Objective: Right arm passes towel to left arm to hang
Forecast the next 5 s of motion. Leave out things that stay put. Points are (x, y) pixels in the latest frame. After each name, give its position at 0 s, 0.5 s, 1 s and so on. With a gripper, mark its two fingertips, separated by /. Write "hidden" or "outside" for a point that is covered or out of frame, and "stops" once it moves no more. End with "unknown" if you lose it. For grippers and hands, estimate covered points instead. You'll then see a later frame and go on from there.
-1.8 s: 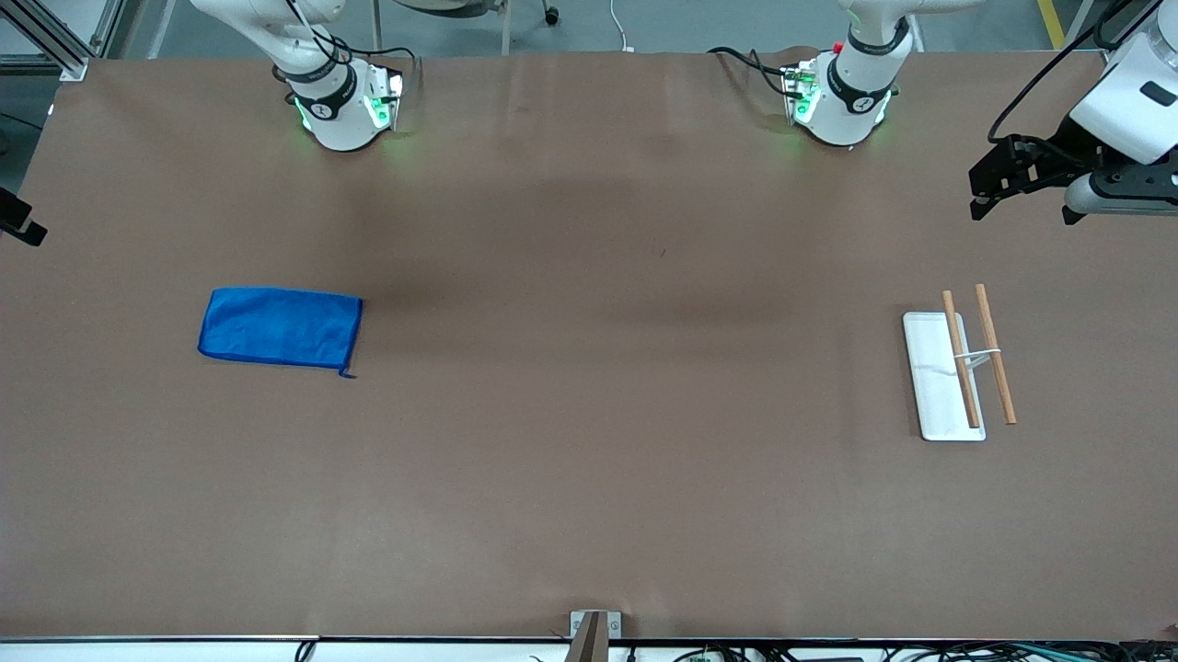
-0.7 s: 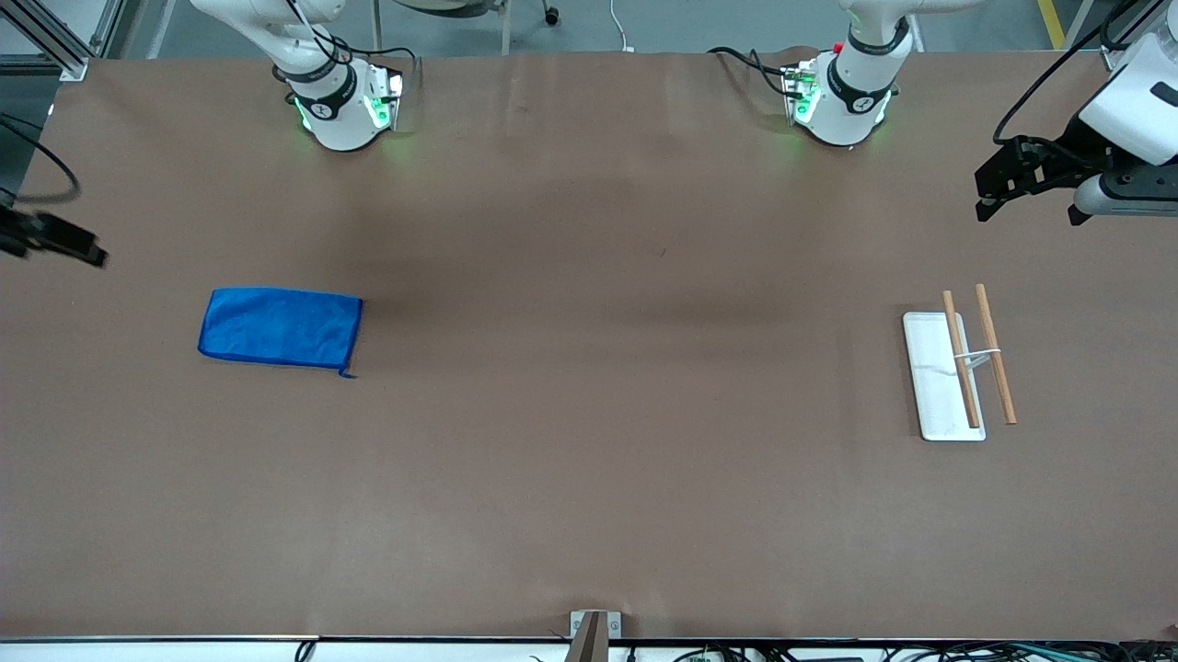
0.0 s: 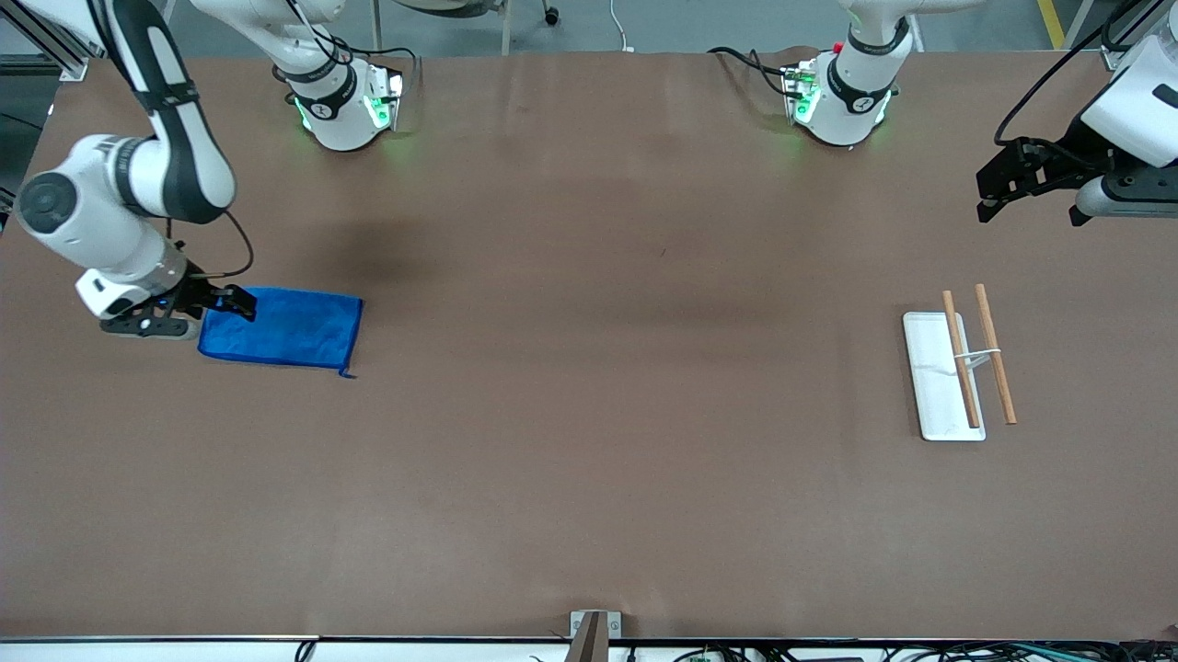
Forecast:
blue towel: (280, 327) (280, 327) (281, 327) (285, 326) (272, 315) (319, 315) (447, 318) (553, 301) (614, 269) (643, 257) (649, 259)
robot's left gripper: (984, 216)/(1069, 220) (983, 216)/(1067, 220) (982, 216)/(1066, 220) (980, 216)/(1064, 220) (979, 216)/(1063, 220) (961, 211)/(1040, 221) (879, 247)/(933, 265) (801, 316)/(818, 335) (739, 318)/(730, 327) (705, 275)/(682, 282) (678, 254)/(650, 258)
robot's right gripper: (200, 314)/(249, 316) (228, 320)/(271, 320) (240, 324)/(278, 323) (262, 322)/(268, 322) (235, 306)/(238, 306) (308, 300)/(311, 300) (428, 311)/(431, 311) (563, 286)/(565, 285) (623, 256)/(625, 255) (652, 245)/(653, 244) (654, 250)/(656, 249)

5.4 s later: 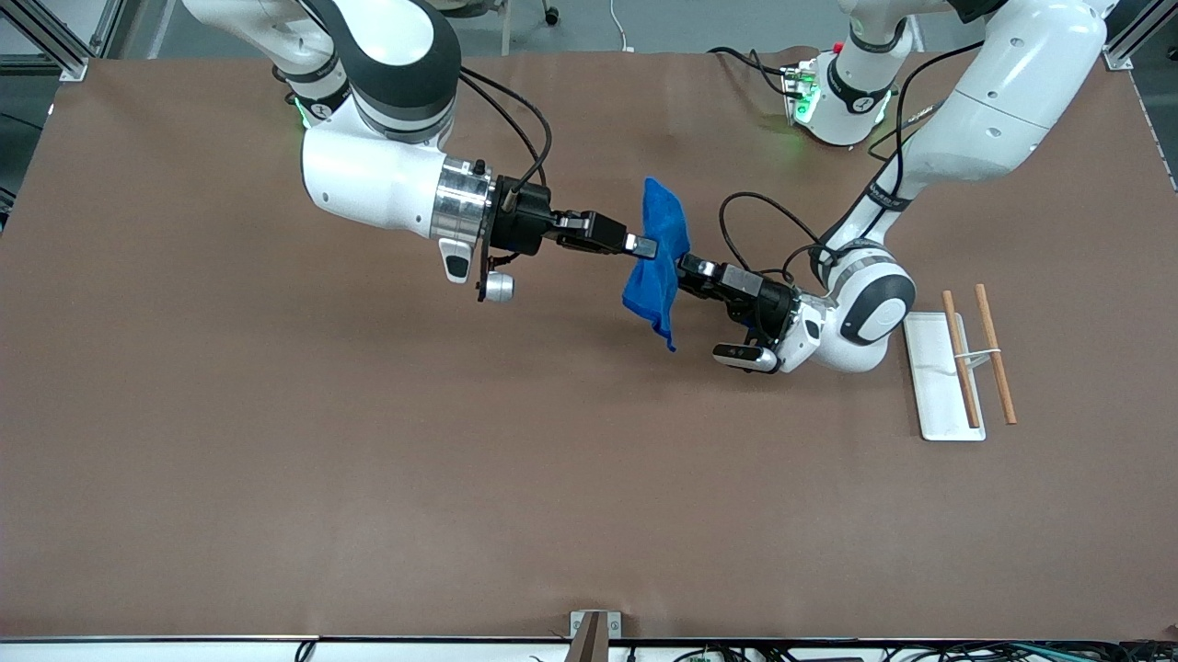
blue towel: (655, 261) (659, 265) (674, 282) (754, 332) (819, 356) (894, 350) (956, 344) (970, 346) (984, 347) (992, 347) (998, 345)
robot's left gripper: (681, 257)/(658, 260) (670, 260)/(666, 261) (705, 288)/(703, 288) (760, 320)/(758, 320) (831, 336)/(831, 335) (916, 335)/(917, 334) (994, 337)/(995, 336) (1010, 339)/(1012, 338) (1025, 334)/(1027, 333) (1053, 328)/(1055, 327) (1057, 330)/(1059, 329)
robot's right gripper: (654, 250)/(656, 249) (654, 250)/(656, 249) (653, 251)/(656, 250) (569, 295)/(596, 288) (431, 339)/(472, 333) (279, 339)/(328, 342) (131, 290)/(189, 300) outside/(26, 239) outside/(25, 242) outside/(33, 241) outside/(34, 240)

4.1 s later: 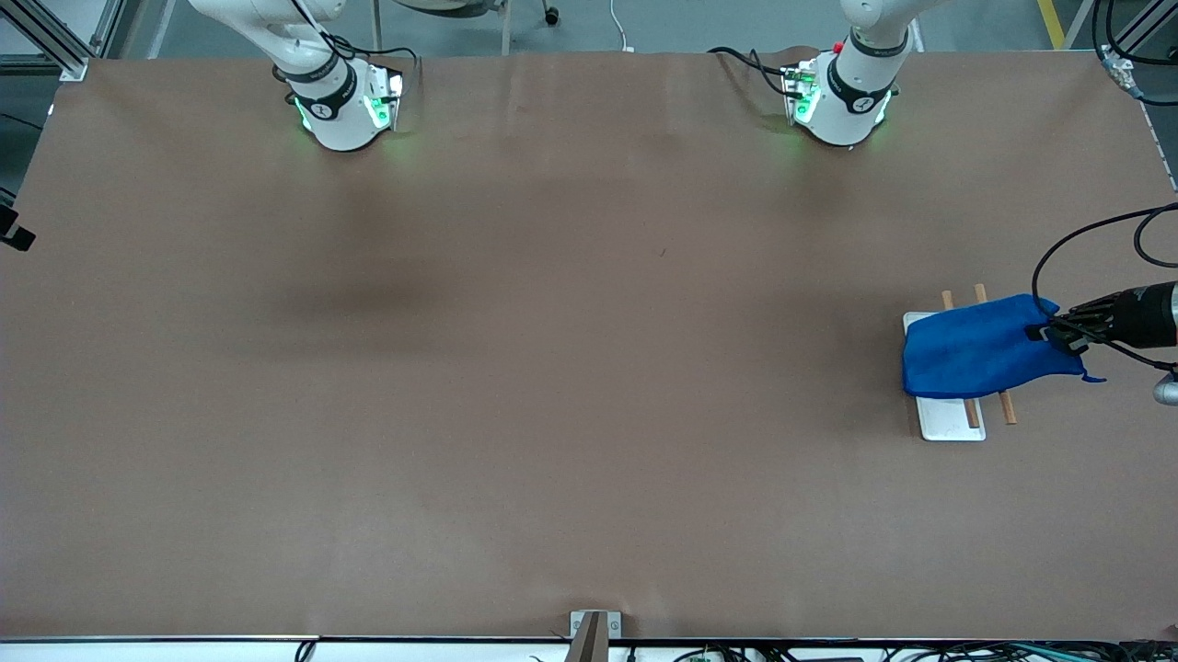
blue towel: (987, 348) (993, 346) (1000, 345) (1006, 344) (965, 349) stops
robot's left gripper: (1029, 333)/(1031, 332) (1058, 327)/(1060, 326) (1058, 331)/(1060, 330) (1068, 329)/(1071, 328) (1071, 335)/(1099, 323) (1109, 355)/(1162, 343) (1039, 365)/(1101, 353) (1025, 311)/(1100, 303) (1015, 253)/(1100, 252) (993, 198)/(1077, 197) (987, 193)/(1069, 193)
robot's right gripper: outside/(28, 243) outside/(34, 241) outside/(36, 241) outside/(42, 241) outside/(42, 241) outside/(41, 241) outside/(42, 241) outside/(55, 244) stops

